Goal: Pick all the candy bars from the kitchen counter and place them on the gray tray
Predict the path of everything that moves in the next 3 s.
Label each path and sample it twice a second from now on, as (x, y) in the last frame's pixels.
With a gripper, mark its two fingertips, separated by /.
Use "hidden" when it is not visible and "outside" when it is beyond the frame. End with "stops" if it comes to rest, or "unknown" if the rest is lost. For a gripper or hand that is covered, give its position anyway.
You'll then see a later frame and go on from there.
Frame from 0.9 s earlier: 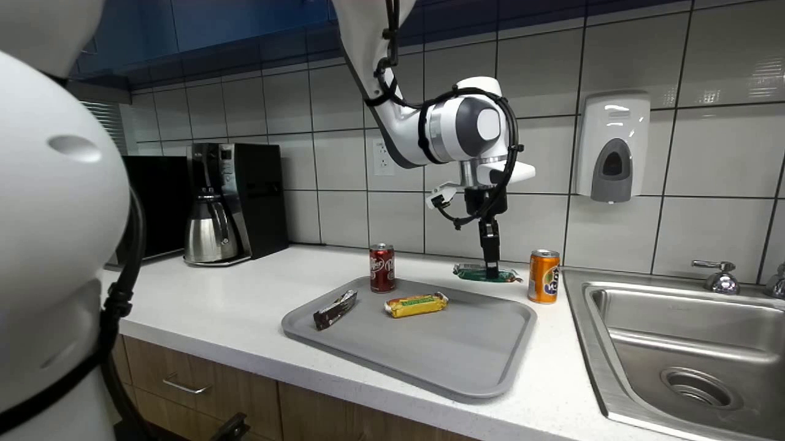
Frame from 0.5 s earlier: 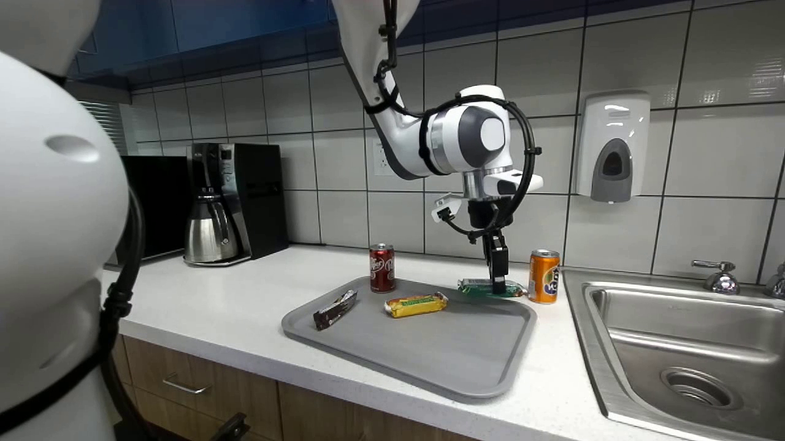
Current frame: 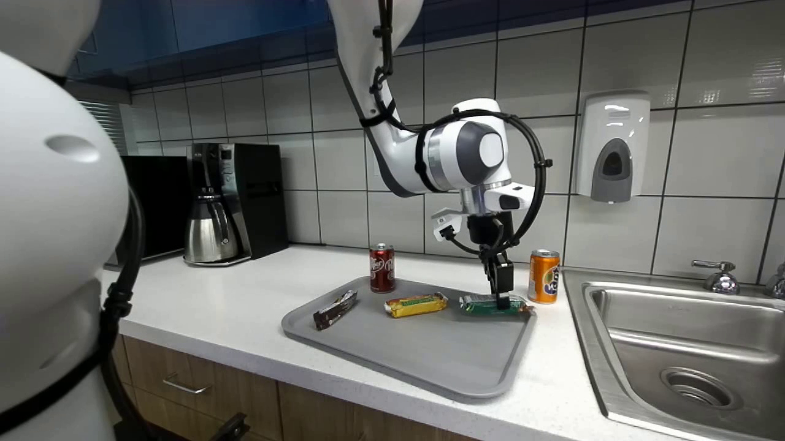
gripper: (505, 308)/(498, 300) (506, 313)/(494, 300) (510, 294)/(493, 276) (494, 272)/(472, 257) (473, 268)/(447, 254) (446, 275)/(416, 262) (429, 277)/(395, 263)

